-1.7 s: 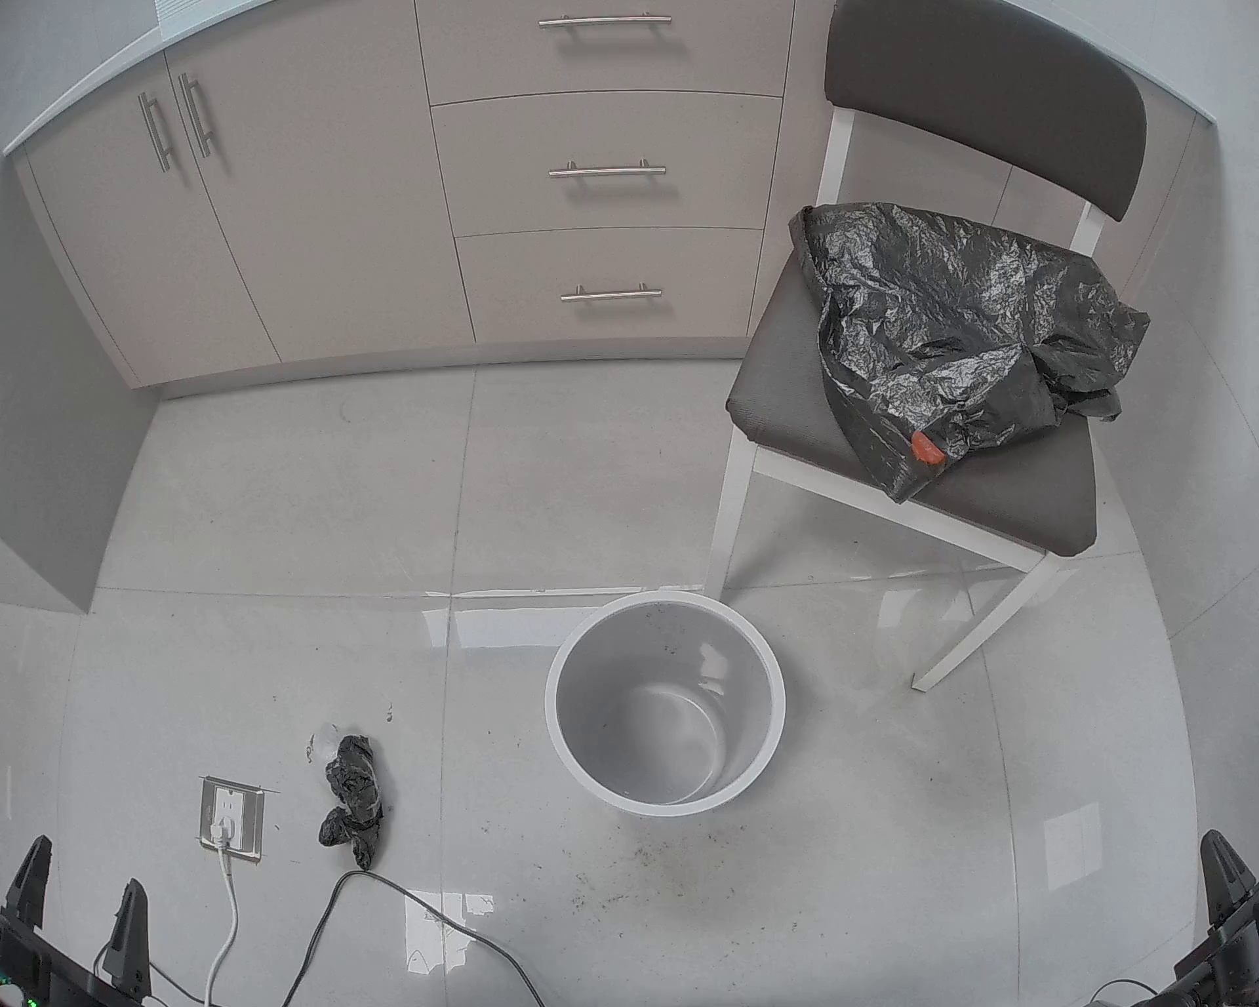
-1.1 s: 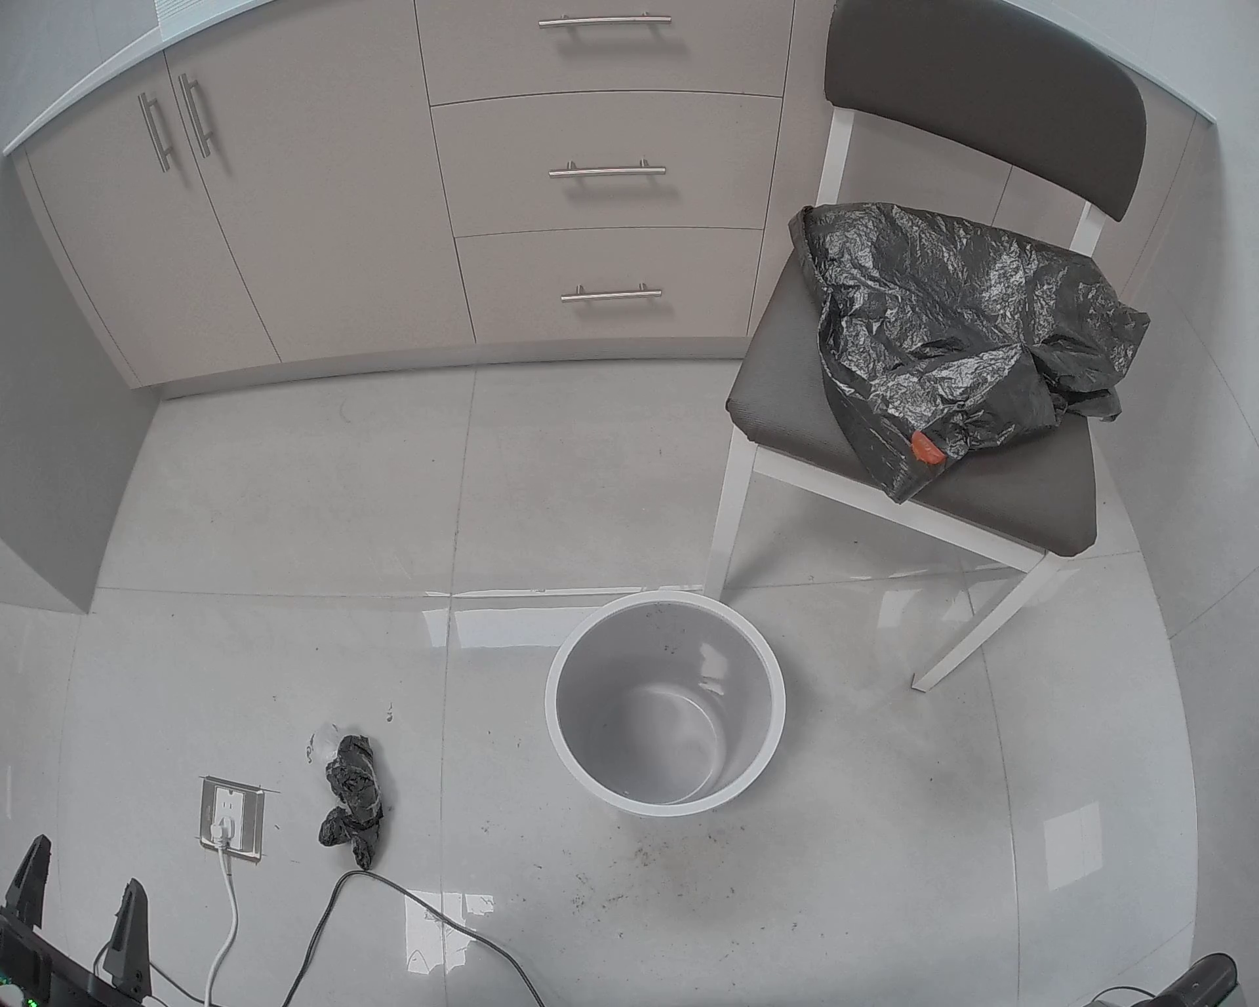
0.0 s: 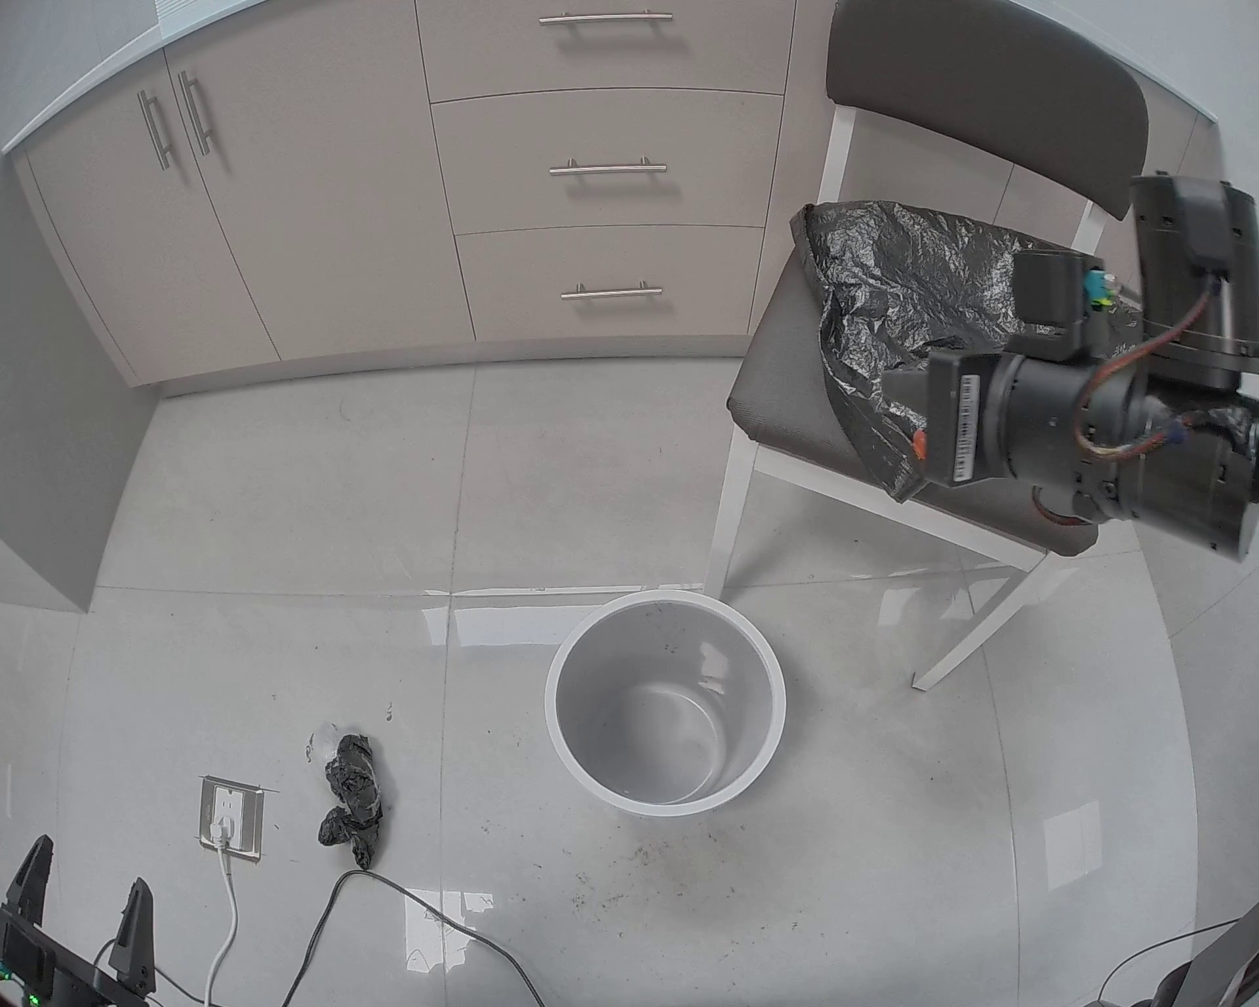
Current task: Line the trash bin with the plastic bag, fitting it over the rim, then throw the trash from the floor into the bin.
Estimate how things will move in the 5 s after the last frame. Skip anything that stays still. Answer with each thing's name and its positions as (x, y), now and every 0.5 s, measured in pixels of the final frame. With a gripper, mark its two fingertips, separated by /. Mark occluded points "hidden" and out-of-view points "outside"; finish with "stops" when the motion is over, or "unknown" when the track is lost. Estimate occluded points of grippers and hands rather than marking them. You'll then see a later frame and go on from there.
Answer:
robot's left gripper: (54, 843)/(144, 883) (55, 843)/(145, 882) (50, 837)/(136, 874) outside outside/(44, 739) (3, 699)/(62, 710) (12, 684)/(64, 671) (18, 686)/(71, 670) (26, 681)/(81, 664) (29, 679)/(84, 661) (29, 671)/(84, 652)
robot's right gripper: (883, 376)/(888, 375) (837, 338)/(841, 338) (818, 353)/(822, 353) (816, 356)/(826, 356) (761, 422)/(884, 403) (854, 414)/(970, 395) (879, 465)/(994, 448) (865, 480)/(977, 463) (871, 466)/(979, 455) (898, 434)/(1004, 429) (908, 420)/(1014, 418)

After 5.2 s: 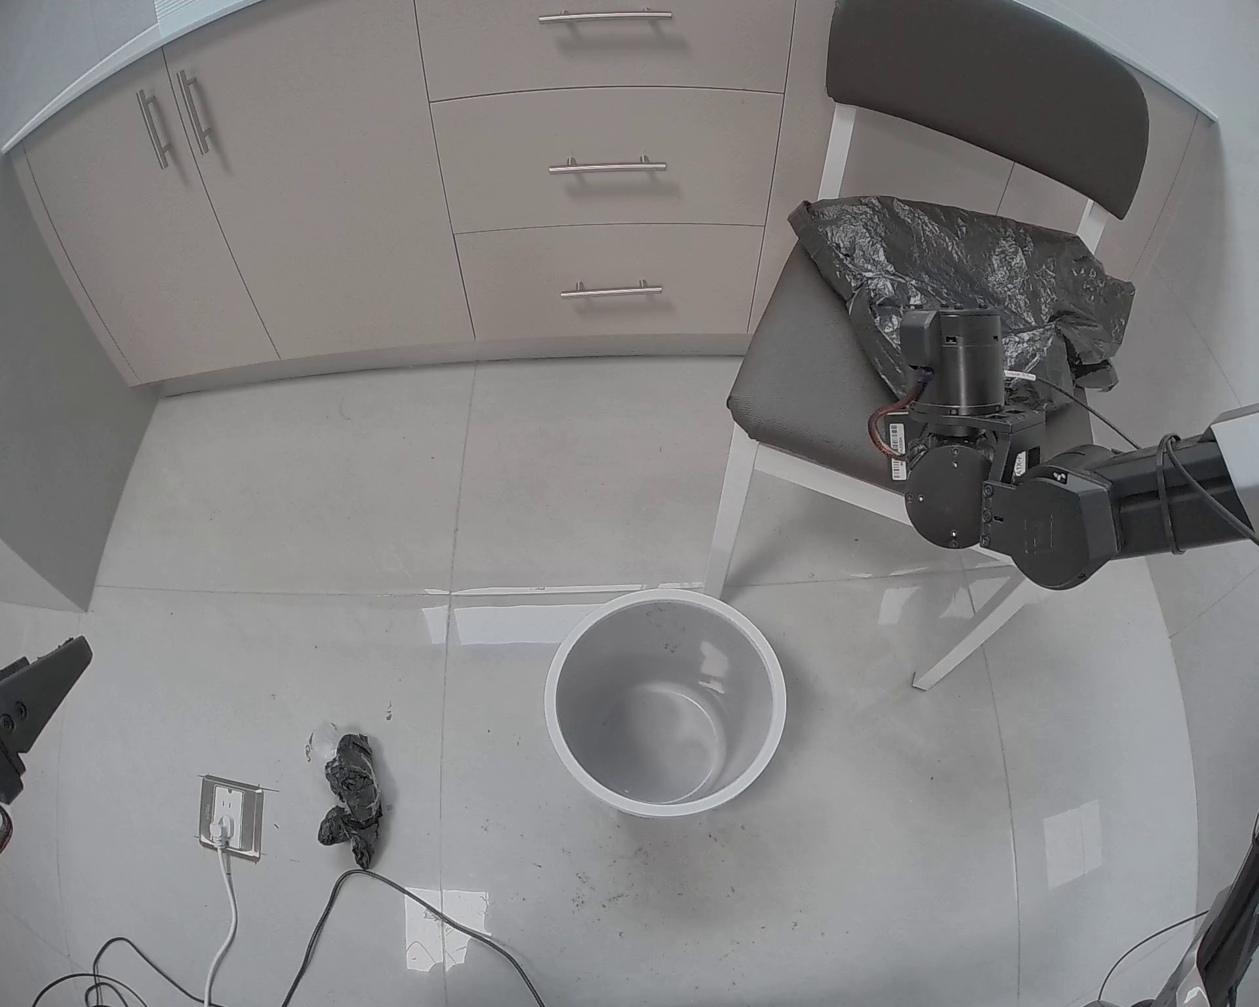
black plastic bag: (966, 315) (967, 311) (967, 308) (966, 306) (958, 312) (950, 318) (942, 355) (949, 395) (1001, 441) (1026, 522) (990, 597)
robot's left gripper: (30, 668)/(85, 649) (29, 657)/(83, 635) (26, 654)/(80, 631) (22, 648)/(74, 625) (17, 634)/(67, 609) (33, 629)/(71, 608) (78, 574)/(98, 515) (167, 519)/(219, 446) (333, 510)/(409, 432) (428, 517)/(507, 440) (501, 531)/(575, 456)
robot's right gripper: (924, 420)/(999, 418) (968, 416)/(972, 416) (1023, 407)/(1027, 407) (1047, 389)/(1050, 390) (977, 350)/(981, 352) (904, 395)/(907, 398) (914, 353)/(916, 358) (941, 313)/(942, 319) (1025, 250)/(1024, 257) (1079, 249)/(1077, 259) (1099, 265)/(1095, 275)

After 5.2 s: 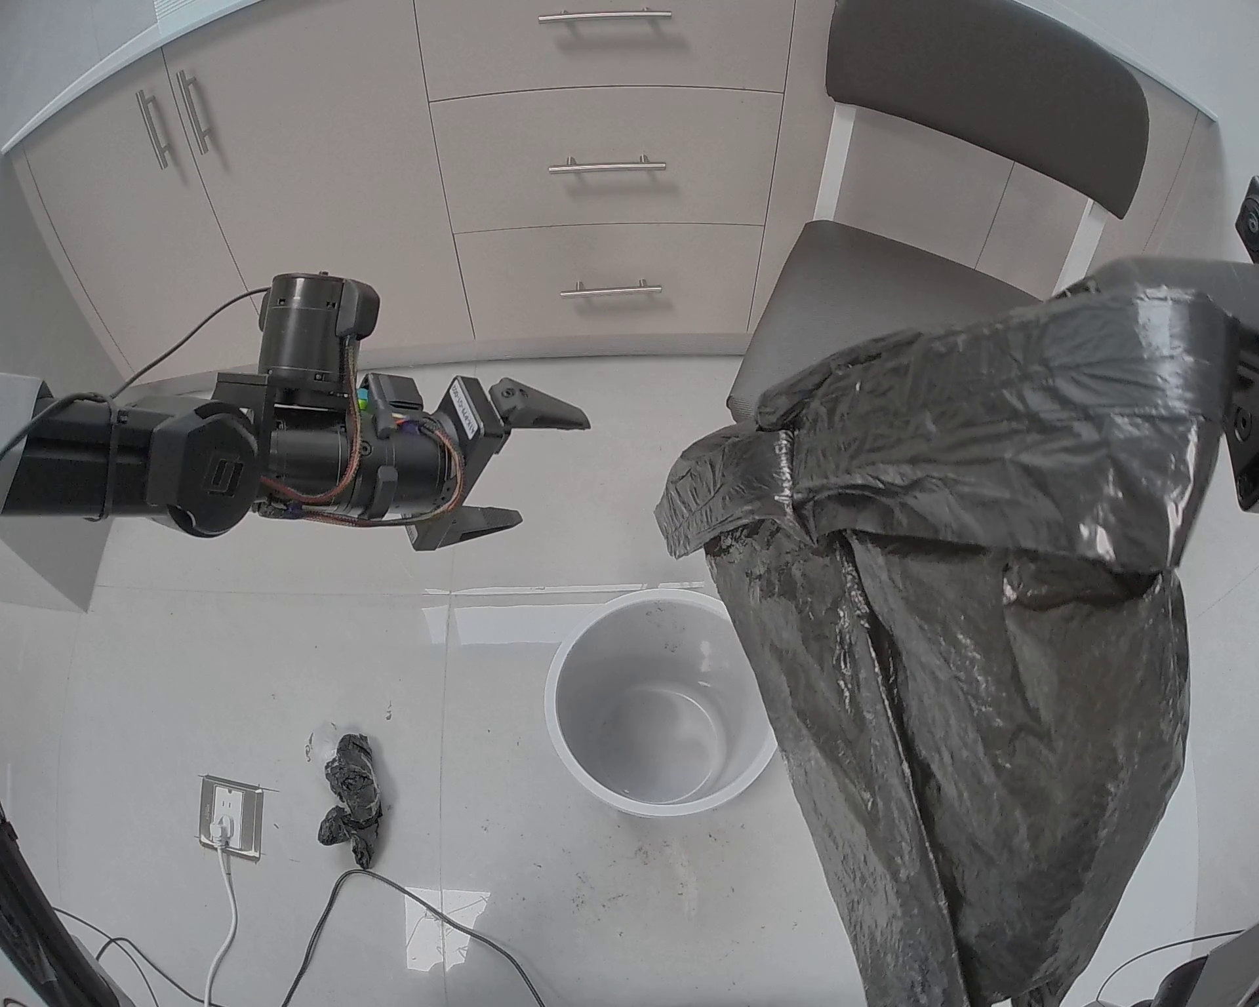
black plastic bag: (968, 622) (989, 658) (997, 667) (1004, 655) (1006, 645) (1007, 644) (1006, 637) (967, 637) (798, 642) (700, 595) (687, 587)
robot's left gripper: (520, 519)/(585, 426) (615, 522)/(679, 415) (641, 574)/(721, 463) (690, 611)/(780, 502) (701, 617)/(795, 509) (699, 620)/(793, 511) (722, 592)/(775, 529) (739, 535)/(743, 530) (660, 487)/(664, 481) (594, 427)/(596, 421) (544, 394)/(547, 389)
robot's right gripper: (1112, 276)/(1107, 287) (1142, 320)/(1136, 330) (1161, 331)/(1153, 341) (1172, 306)/(1164, 316) (1173, 284)/(1165, 293) (1169, 279)/(1161, 288) (1159, 270)/(1152, 279) (1126, 318)/(1120, 325) (927, 495)/(928, 496) (787, 448)/(790, 450) (709, 450)/(714, 451)

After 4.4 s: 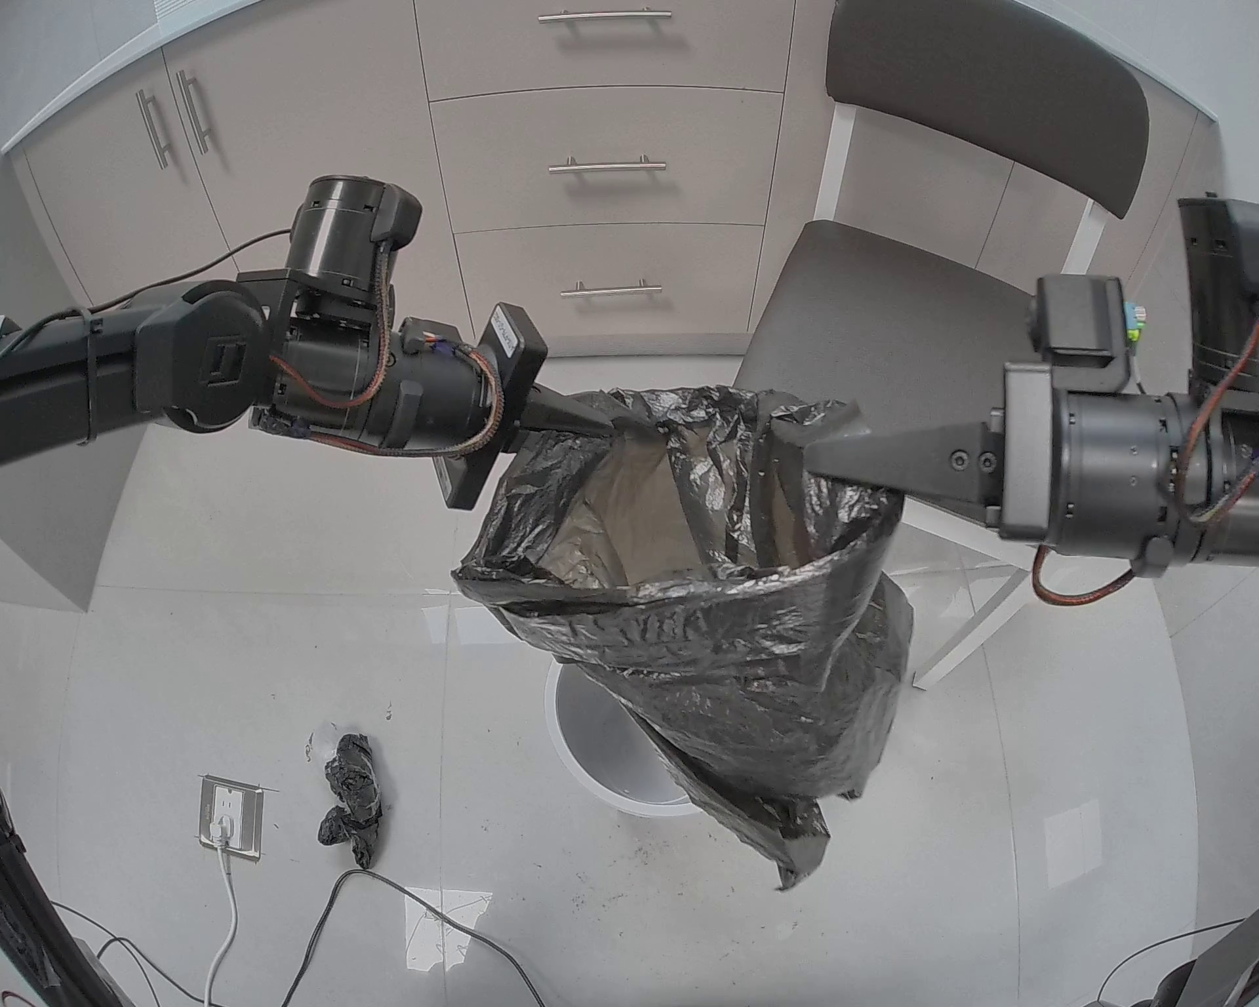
black plastic bag: (702, 596) (690, 589) (677, 582) (665, 574) (688, 602) (711, 630) (703, 642) (686, 650) (669, 659) stops
robot's left gripper: (608, 438)/(611, 433) (551, 397)/(554, 391) (547, 401)/(550, 396) (608, 451)/(611, 446) (662, 536)/(665, 532) (676, 574)/(679, 570) (634, 596)/(638, 592) (602, 606)/(605, 603) (583, 616)/(587, 614) (571, 632)/(574, 630) (558, 655)/(561, 653)
robot's right gripper: (812, 451)/(815, 453) (716, 440)/(721, 441) (705, 474)/(709, 474) (769, 492)/(773, 492) (808, 570)/(812, 570) (826, 567)/(830, 567) (793, 605)/(797, 605) (763, 615)/(766, 615) (746, 612)/(750, 611) (749, 615)/(752, 615) (768, 627)/(771, 626)

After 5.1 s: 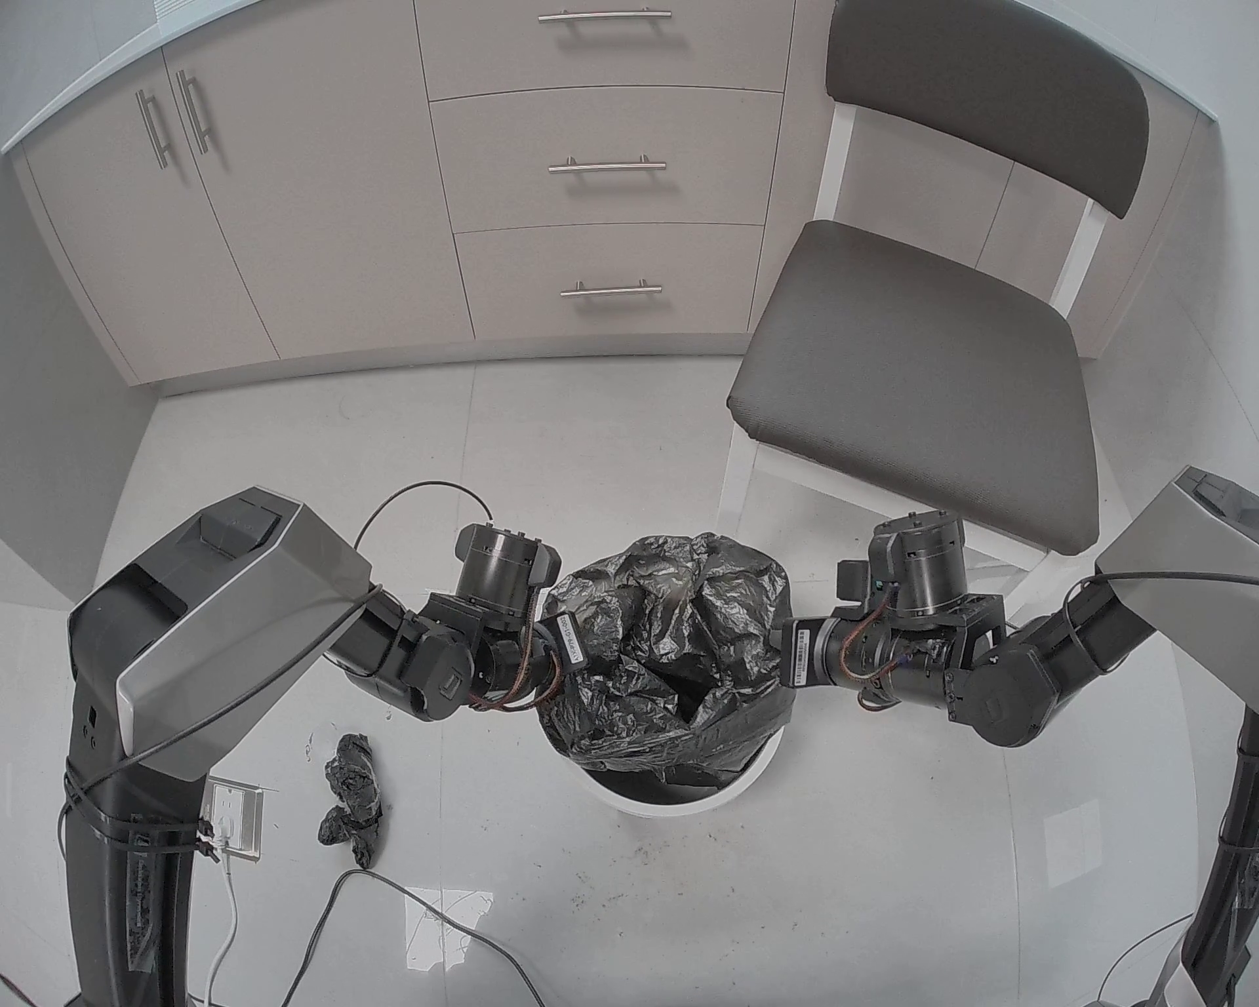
black plastic bag: (667, 663) (667, 669) (667, 675) (668, 683) (675, 694) (674, 703) stops
robot's left gripper: (556, 658)/(560, 657) (554, 683)/(558, 682) (533, 689)/(537, 688) (531, 694)/(534, 693) (537, 720)/(541, 719) (542, 737)/(546, 737) (543, 738)/(547, 737) (550, 734)/(553, 733) (553, 727)/(557, 726) (555, 721)/(559, 720) (529, 729)/(601, 712)
robot's right gripper: (774, 634)/(777, 634) (798, 673)/(801, 672) (798, 668)/(801, 667) (798, 659)/(802, 658) (815, 685)/(818, 684) (817, 708)/(821, 707) (778, 732)/(860, 706) (681, 779)/(774, 736) (590, 825)/(684, 773) (554, 835)/(643, 783) (539, 862)/(627, 807)

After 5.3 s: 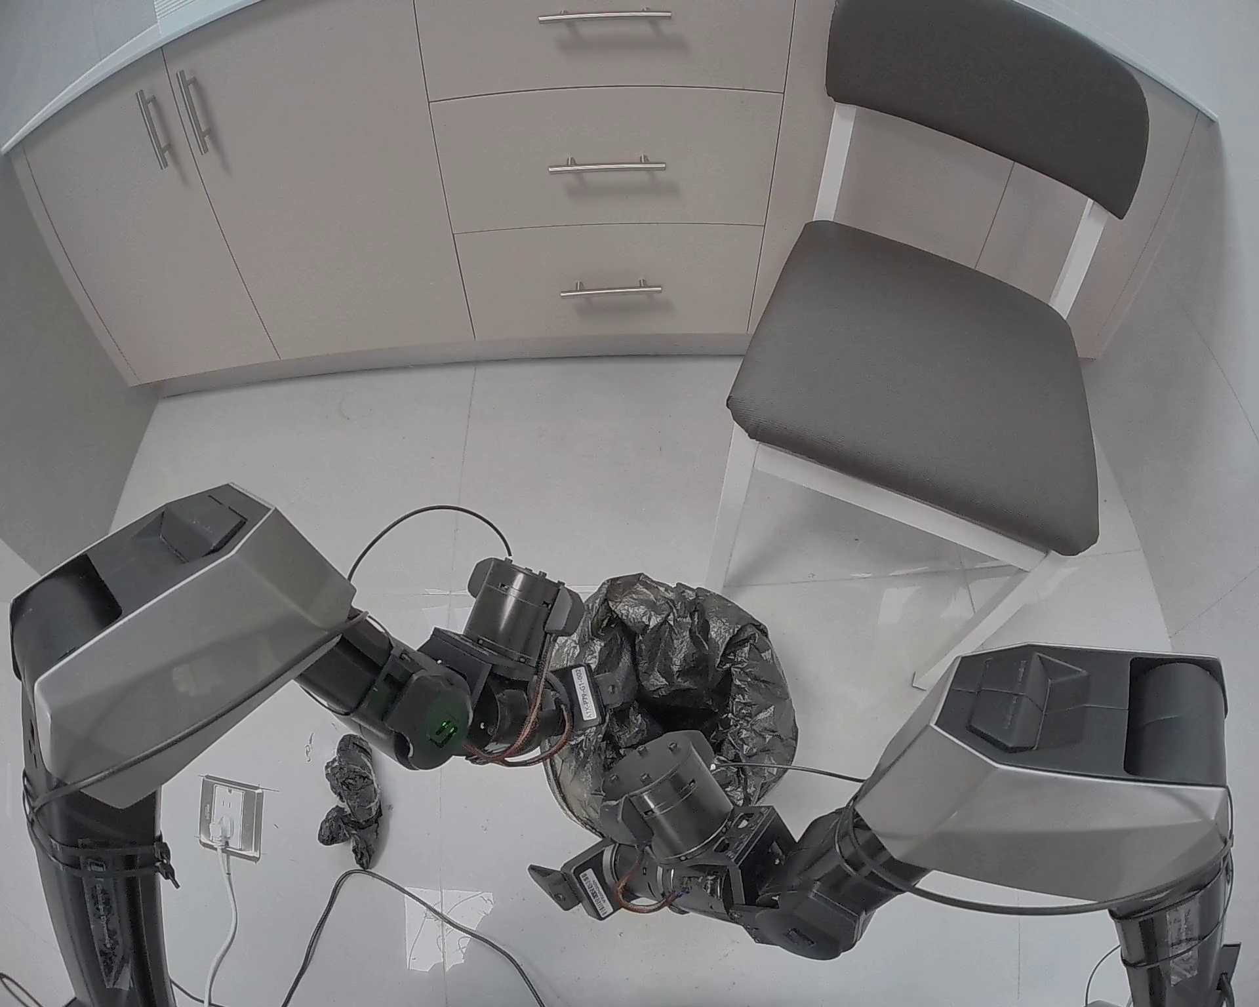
robot's left gripper: (521, 722)/(616, 698) (517, 707)/(612, 681) (503, 685)/(598, 656) (484, 684)/(577, 657) (484, 683)/(577, 655) (487, 682)/(579, 655) (486, 684)/(579, 656) (488, 683)/(580, 656) (509, 658)/(600, 638) (484, 666)/(572, 649) (477, 672)/(565, 655)
robot's right gripper: (535, 865)/(623, 810) (522, 887)/(607, 832) (517, 918)/(599, 861) (510, 920)/(598, 864) (623, 755)/(723, 723) (680, 786)/(776, 755) (680, 838)/(775, 801) (667, 781)/(767, 748) (713, 637)/(811, 628) (732, 635)/(824, 630) (760, 626)/(849, 625)

